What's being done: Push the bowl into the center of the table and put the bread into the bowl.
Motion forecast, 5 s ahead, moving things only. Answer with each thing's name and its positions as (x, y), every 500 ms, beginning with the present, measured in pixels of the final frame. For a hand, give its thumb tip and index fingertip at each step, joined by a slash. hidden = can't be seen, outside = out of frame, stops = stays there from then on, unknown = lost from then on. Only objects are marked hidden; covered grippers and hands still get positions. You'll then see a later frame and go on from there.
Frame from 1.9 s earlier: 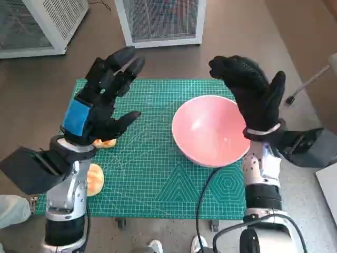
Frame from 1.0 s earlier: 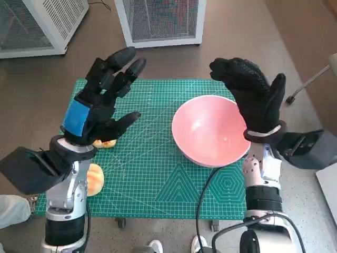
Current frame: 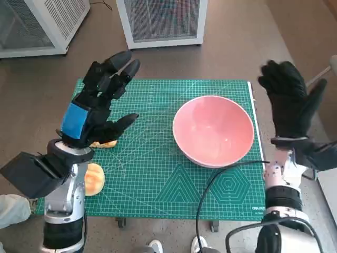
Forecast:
pink bowl: (213, 131) (210, 132) (207, 133) (202, 134) (189, 138) (175, 139) (168, 141) stops
hand on the left: (138, 115)/(138, 61) (137, 118)/(137, 65) (136, 121)/(135, 68) (134, 124)/(133, 71) (128, 125)/(127, 72) (123, 127)/(119, 75) (118, 130)/(113, 77) (114, 128)/(107, 76) (108, 128)/(97, 74) (92, 142)/(84, 79) (90, 149)/(91, 89)
hand on the right: (324, 80)/(271, 62) (306, 89)/(262, 76) (287, 98)/(253, 90) (269, 104)/(243, 101) (251, 101)/(226, 98) (235, 93)/(210, 91) (229, 90)/(204, 89) (242, 77)/(213, 73) (261, 64)/(213, 55) (278, 65)/(219, 50) (281, 68)/(218, 53)

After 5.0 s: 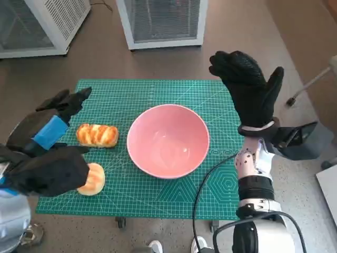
long ridged bread: (96, 135) (96, 135) (96, 135) (96, 135) (97, 137) (97, 136) (97, 111) (122, 116) (143, 126) (154, 140) (176, 134)
hand on the left: (90, 149)/(91, 89) (91, 149)/(95, 98) (92, 150)/(97, 109) (94, 151)/(102, 121) (95, 149)/(104, 123) (95, 149)/(106, 122) (92, 125)/(104, 95) (114, 128)/(130, 98) (132, 135)/(152, 108) (141, 149)/(167, 120) (140, 154)/(170, 111)
hand on the right: (281, 68)/(218, 53) (280, 70)/(216, 56) (279, 71)/(216, 57) (281, 72)/(217, 57) (283, 74)/(219, 59) (283, 76)/(219, 60) (281, 79)/(217, 63) (282, 80)/(218, 64) (283, 83)/(219, 67) stops

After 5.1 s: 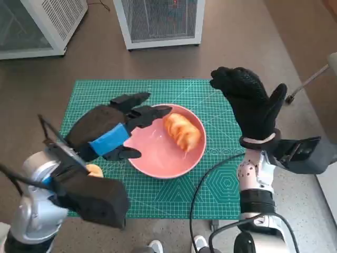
long ridged bread: (182, 132) (161, 148) (162, 147) (171, 143) (179, 140) stops
round bread bun: (88, 180) (86, 186) (91, 179) (91, 179) (91, 179) (91, 179) (91, 179) (88, 180) (85, 179) (86, 162) (104, 139)
hand on the left: (140, 154)/(171, 109) (124, 162)/(152, 109) (78, 187)/(94, 123) (84, 194)/(95, 132) (91, 199)/(100, 140) (92, 196)/(106, 142) (91, 196)/(100, 151) (90, 195)/(99, 162) (88, 195)/(100, 165) (86, 177)/(100, 148) (106, 152)/(120, 125)
hand on the right: (283, 85)/(219, 69) (276, 91)/(214, 76) (280, 85)/(217, 70) (280, 84)/(218, 70) (281, 82)/(219, 70) (283, 82)/(221, 70) (285, 81)/(221, 69) (286, 80)/(222, 67) (285, 81)/(221, 68) (285, 82)/(221, 69) (282, 84)/(219, 71)

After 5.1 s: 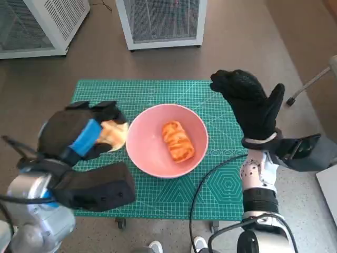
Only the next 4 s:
round bread bun: (109, 134) (125, 135) (140, 137) (156, 139) (155, 143) (155, 148) stops
hand on the left: (111, 147)/(125, 121) (125, 150)/(140, 120) (140, 152)/(156, 119) (154, 154)/(171, 118) (155, 138)/(165, 90) (156, 122)/(159, 62) (132, 105)/(126, 42) (117, 95)/(110, 30) (112, 91)/(106, 26)
hand on the right: (281, 84)/(219, 72) (283, 87)/(221, 74) (286, 90)/(223, 76) (288, 92)/(225, 77) (288, 87)/(224, 72) (287, 82)/(223, 67) (282, 63)/(216, 49) (280, 50)/(213, 36) (277, 45)/(211, 32)

